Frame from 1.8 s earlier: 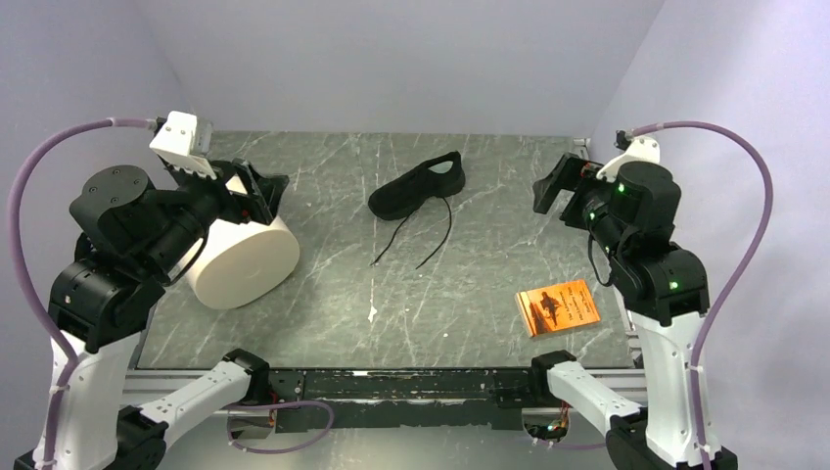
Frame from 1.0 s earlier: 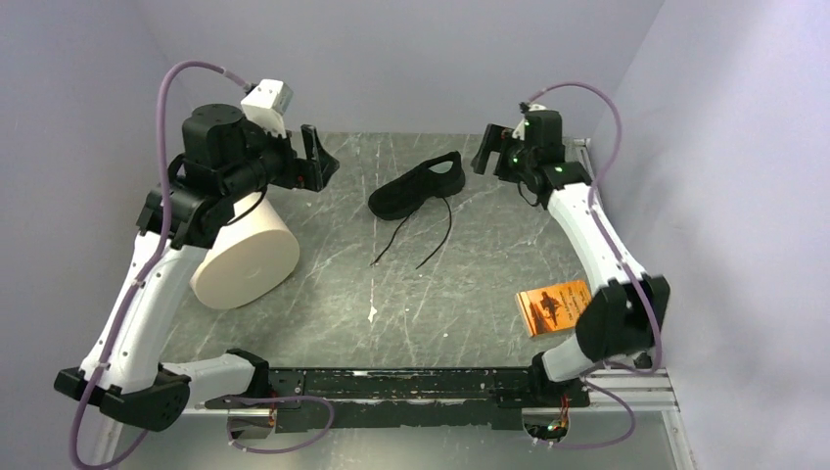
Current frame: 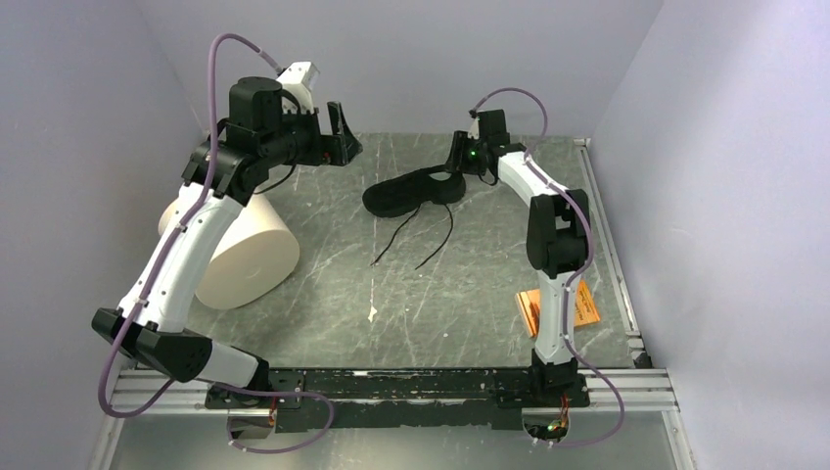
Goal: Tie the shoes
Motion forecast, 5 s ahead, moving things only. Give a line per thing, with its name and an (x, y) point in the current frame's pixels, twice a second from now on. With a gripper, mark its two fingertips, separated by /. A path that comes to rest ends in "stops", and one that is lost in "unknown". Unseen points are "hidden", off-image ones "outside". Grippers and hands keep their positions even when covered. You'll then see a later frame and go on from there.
black shoe with laces: (414, 191) (394, 226) (393, 241) (394, 243) (375, 239) (370, 218) (415, 253) (429, 266) stops
robot's left gripper: (325, 145)/(362, 147) (325, 178)/(359, 178) (332, 207)/(363, 209) (339, 222)/(367, 225) (326, 201)/(356, 203) (252, 157)/(290, 158) (310, 198)/(344, 198) (340, 254)/(368, 255) (366, 264)/(387, 267) (324, 243)/(354, 245) (308, 255)/(340, 254)
robot's right gripper: (445, 169)/(459, 171) (436, 219)/(444, 221) (426, 239)/(450, 234) (407, 250)/(420, 243) (413, 237)/(413, 237) (376, 218)/(376, 218) (450, 277)/(452, 277) (435, 265)/(463, 259) (438, 256)/(457, 251) (383, 257)/(393, 248) (389, 269)/(393, 265)

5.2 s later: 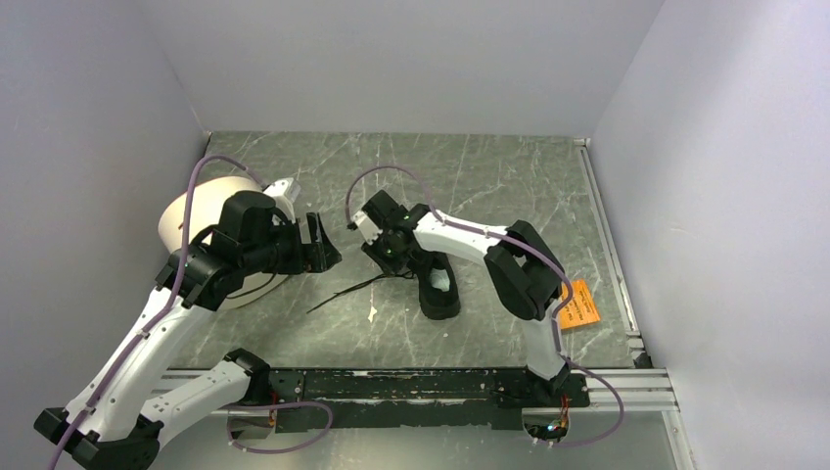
robot's left gripper: (307, 257)/(339, 255) (305, 259)/(338, 258) (333, 256)/(361, 258) (371, 254)/(390, 261) (391, 256)/(400, 259) (392, 265)/(393, 265) (387, 265)/(387, 265) (376, 286)/(376, 286) (377, 284)/(377, 284) (396, 235)/(396, 235) (408, 220)/(408, 221)
robot's right gripper: (387, 275)/(390, 270) (388, 279)/(388, 279) (395, 259)/(395, 259) (394, 259)/(394, 259) (396, 260)/(396, 260) (396, 258)/(396, 258) (402, 243)/(414, 238) (371, 262)/(384, 252) (378, 271)/(391, 262) (417, 231)/(432, 223) (408, 230)/(416, 223)

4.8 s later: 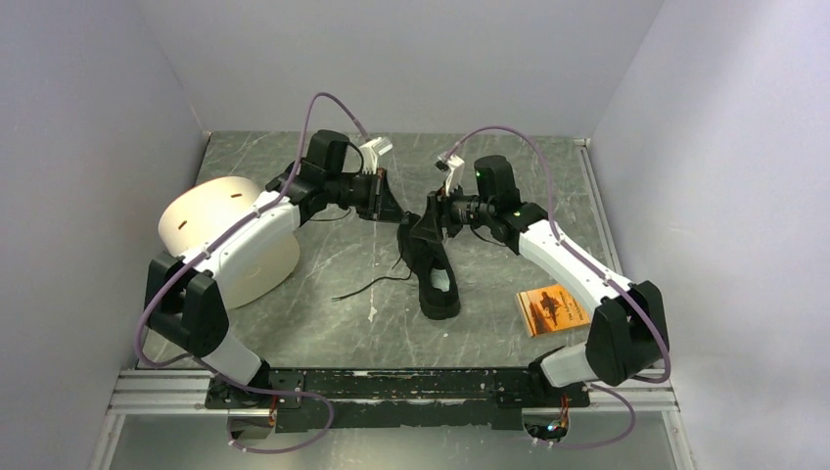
robot's left gripper: (408, 220)/(408, 220) (408, 220)/(408, 220) (380, 234)/(398, 238) (393, 281)/(406, 289) (410, 273)/(415, 279) (412, 276)/(416, 282) (409, 273)/(415, 279) (402, 266)/(414, 278) (413, 276)/(418, 282) (412, 269)/(412, 269) (422, 257)/(422, 257)
robot's right gripper: (411, 232)/(421, 223) (407, 226)/(411, 223) (416, 216)/(416, 216) (421, 216)/(421, 216) (422, 218)/(422, 218) (422, 221)/(422, 221) (423, 222)/(423, 222) (423, 220)/(423, 220) (422, 216)/(422, 216) (424, 218)/(424, 218) (416, 219)/(416, 219)

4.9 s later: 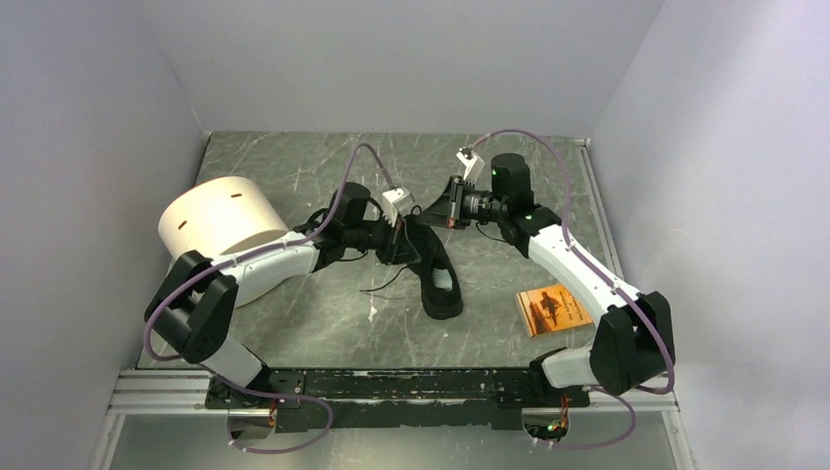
robot's left gripper: (420, 259)/(421, 259) (426, 247)/(427, 249) (428, 237)/(432, 242) (432, 236)/(433, 237) (433, 241)/(434, 241) (427, 239)/(427, 239) (429, 240)/(429, 241) (435, 243)/(435, 243) stops
robot's right gripper: (417, 219)/(417, 219) (413, 216)/(413, 216) (419, 215)/(419, 215) (419, 216)/(419, 216) (420, 211)/(421, 211) (446, 215)/(462, 214) (439, 232)/(445, 207) (428, 245)/(430, 222) (426, 243)/(428, 217) (422, 244)/(423, 232) (431, 225)/(431, 225)

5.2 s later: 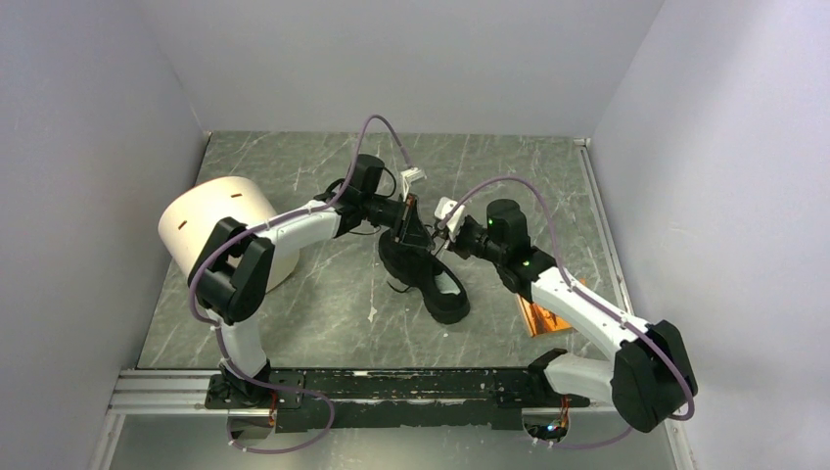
robot's left gripper: (435, 248)/(435, 248) (427, 252)/(427, 252) (435, 254)/(435, 254) (437, 257)/(437, 257) (431, 264)/(431, 264) (428, 265)/(429, 265) stops
robot's right gripper: (436, 230)/(436, 230) (433, 256)/(433, 256) (431, 259)/(431, 259) (428, 256)/(428, 255) (432, 241)/(442, 230) (431, 263)/(439, 264) (422, 266)/(427, 267) (424, 263)/(430, 264) (424, 262)/(424, 262) (455, 280)/(455, 280) (467, 259)/(467, 259)

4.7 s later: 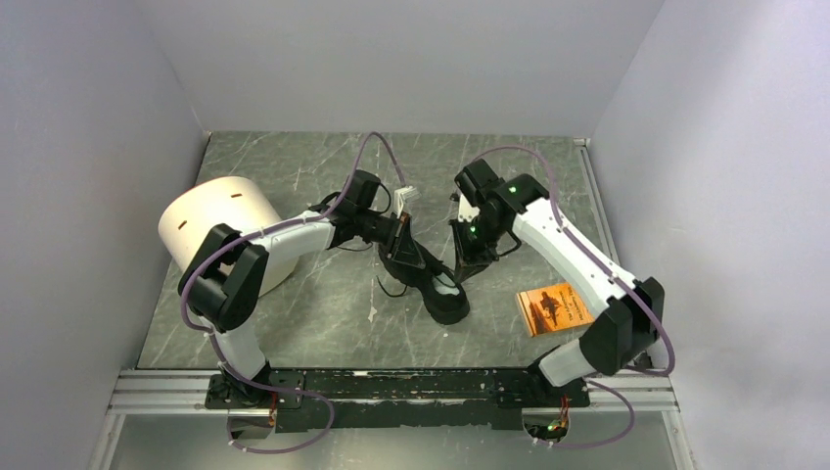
robot's left gripper: (425, 266)/(425, 266) (425, 267)/(425, 267) (422, 265)/(422, 265) (409, 271)/(409, 271) (386, 273)/(386, 273) (378, 289)/(378, 290) (404, 253)/(404, 253) (376, 259)/(377, 259) (382, 246)/(382, 246) (402, 232)/(402, 232) (410, 242)/(410, 242)
robot's right gripper: (458, 279)/(458, 279) (488, 251)/(488, 251) (505, 204)/(505, 204) (493, 226)/(493, 226) (494, 231)/(494, 231) (472, 273)/(472, 273) (460, 299)/(460, 299) (483, 261)/(483, 261) (481, 260)/(481, 260) (473, 271)/(473, 271) (476, 247)/(494, 251)

